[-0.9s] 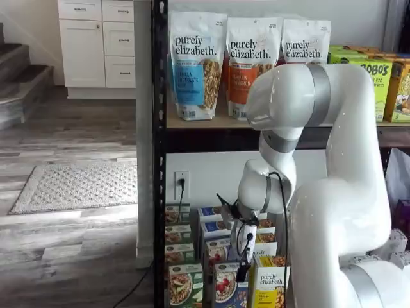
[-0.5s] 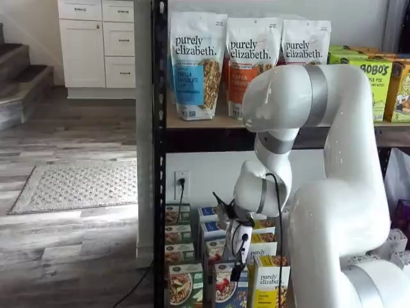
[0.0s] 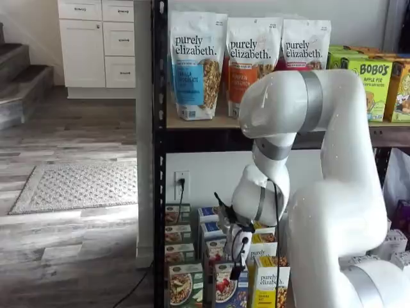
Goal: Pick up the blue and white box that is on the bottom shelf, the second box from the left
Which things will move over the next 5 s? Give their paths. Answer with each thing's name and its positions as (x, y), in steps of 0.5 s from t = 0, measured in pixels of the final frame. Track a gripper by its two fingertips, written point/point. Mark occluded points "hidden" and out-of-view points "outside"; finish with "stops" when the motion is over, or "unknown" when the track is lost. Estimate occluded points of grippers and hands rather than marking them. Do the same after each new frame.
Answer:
robot gripper: (233, 279)/(238, 269) (236, 278)/(239, 268) (235, 279)/(238, 269) (234, 281)/(236, 270) (233, 283)/(235, 272) (233, 286)/(234, 275) (233, 287)/(234, 277) (233, 287)/(234, 277) (232, 286)/(234, 277) (232, 286)/(235, 278) (234, 286)/(237, 278)

